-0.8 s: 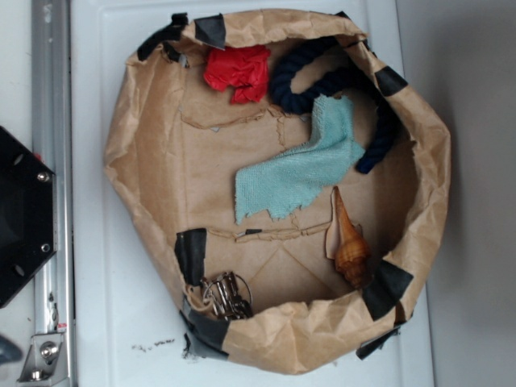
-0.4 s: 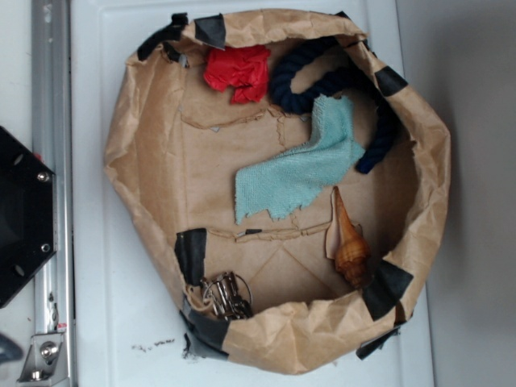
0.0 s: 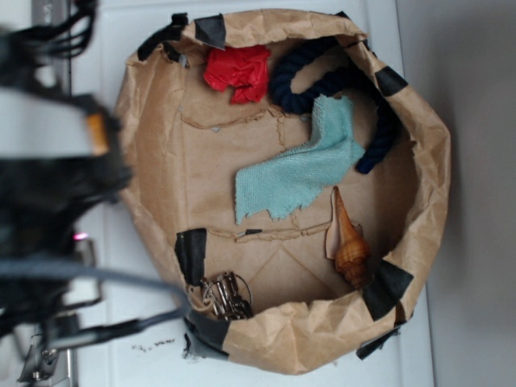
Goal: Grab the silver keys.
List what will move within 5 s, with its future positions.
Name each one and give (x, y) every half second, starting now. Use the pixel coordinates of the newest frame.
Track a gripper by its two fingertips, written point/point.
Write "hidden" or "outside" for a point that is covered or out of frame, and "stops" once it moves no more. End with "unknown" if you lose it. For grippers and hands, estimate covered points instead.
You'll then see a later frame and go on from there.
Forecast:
robot's right gripper: (60, 148)/(77, 268) (175, 125)/(196, 239) (230, 171)/(245, 282) (238, 185)/(260, 282) (225, 183)/(266, 263) (218, 180)/(264, 256) (223, 186)/(267, 260) (229, 198)/(272, 263) (193, 223)/(227, 286) (195, 266)/(224, 328) (186, 294)/(211, 350)

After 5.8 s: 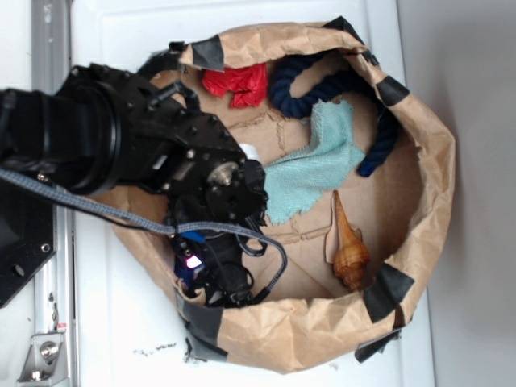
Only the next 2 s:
robot's right gripper: (179, 302)/(192, 332) (177, 311)/(185, 330) (181, 298)/(188, 316) (257, 227)/(269, 247) (269, 193)/(283, 214)

